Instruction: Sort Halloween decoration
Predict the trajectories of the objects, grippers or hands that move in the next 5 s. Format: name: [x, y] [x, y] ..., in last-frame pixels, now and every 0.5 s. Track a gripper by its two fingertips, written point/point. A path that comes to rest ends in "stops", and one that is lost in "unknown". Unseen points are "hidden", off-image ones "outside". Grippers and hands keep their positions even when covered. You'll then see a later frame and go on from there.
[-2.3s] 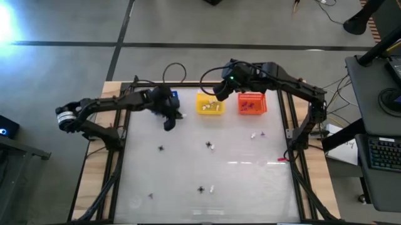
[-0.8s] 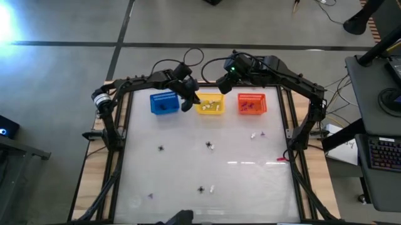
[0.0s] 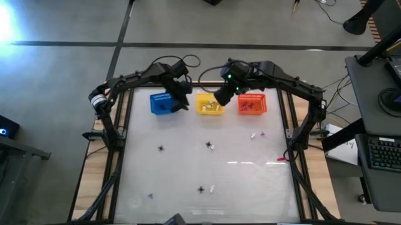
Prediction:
robot's left gripper: [188, 106]/[187, 110] [173, 113]/[173, 117] [164, 116]/[164, 119] [163, 116]/[163, 119] [166, 115]/[165, 118] [167, 114]/[166, 117] [168, 113]/[168, 116] stops
robot's right gripper: [222, 92]/[227, 88] [227, 113]/[232, 109] [249, 122]/[255, 120] [261, 126]/[267, 126] [263, 131]/[269, 131] [261, 131]/[266, 132] stops

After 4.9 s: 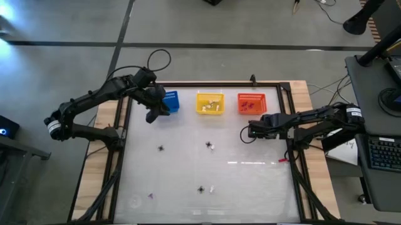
robot's left gripper: [170, 111]/[169, 114] [170, 110]/[170, 114] [171, 110]/[170, 113] [171, 110]/[170, 113] [171, 109]/[171, 113] [170, 107]/[170, 111] [170, 106]/[170, 110] [169, 107]/[169, 111] [164, 112]/[165, 115] [161, 118]/[161, 121] [160, 120]/[160, 124]
robot's right gripper: [261, 135]/[265, 135] [261, 130]/[266, 130] [264, 130]/[265, 131] [265, 132]/[265, 132] [257, 124]/[257, 124] [257, 106]/[257, 106] [257, 103]/[257, 103] [253, 101]/[256, 101] [246, 105]/[249, 104] [239, 120]/[242, 120] [223, 148]/[226, 147]

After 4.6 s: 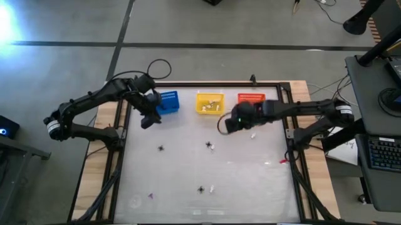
robot's right gripper: [235, 125]/[238, 125] [220, 155]/[223, 155] [211, 174]/[214, 173] [209, 177]/[211, 176] [212, 183]/[215, 182] [212, 183]/[215, 182] [213, 182]/[215, 181] [213, 182]/[216, 181] [213, 183]/[216, 182] [217, 185]/[219, 184] [215, 182]/[218, 181]

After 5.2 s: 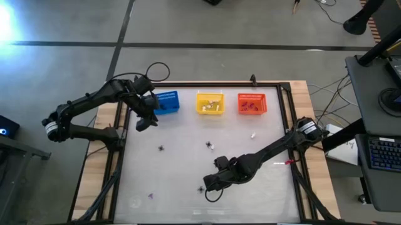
robot's right gripper: [215, 183]/[218, 182] [215, 183]/[218, 182] [215, 183]/[218, 182] [215, 182]/[217, 181] [214, 183]/[218, 182] [212, 183]/[220, 179] [206, 180]/[215, 176] [202, 181]/[211, 178] [204, 185]/[212, 180] [205, 186]/[214, 185] [204, 193]/[214, 193]

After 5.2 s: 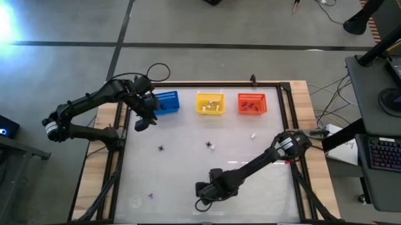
robot's right gripper: [208, 192]/[217, 192] [211, 189]/[217, 189] [213, 189]/[213, 189] [212, 177]/[212, 177] [208, 147]/[208, 147] [210, 118]/[210, 117] [216, 103]/[216, 103] [217, 101]/[217, 101] [216, 102]/[218, 99] [211, 113]/[213, 111] [214, 129]/[215, 127]

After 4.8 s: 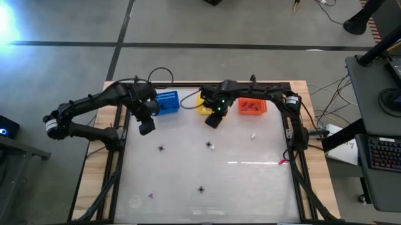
robot's right gripper: [215, 122]/[217, 120] [214, 137]/[215, 134] [212, 138]/[217, 135] [212, 144]/[216, 142] [210, 149]/[214, 147] [214, 149]/[215, 148] [216, 148]/[216, 148] [214, 131]/[214, 131] [212, 116]/[213, 116] [215, 105]/[215, 104] [215, 101]/[215, 100]

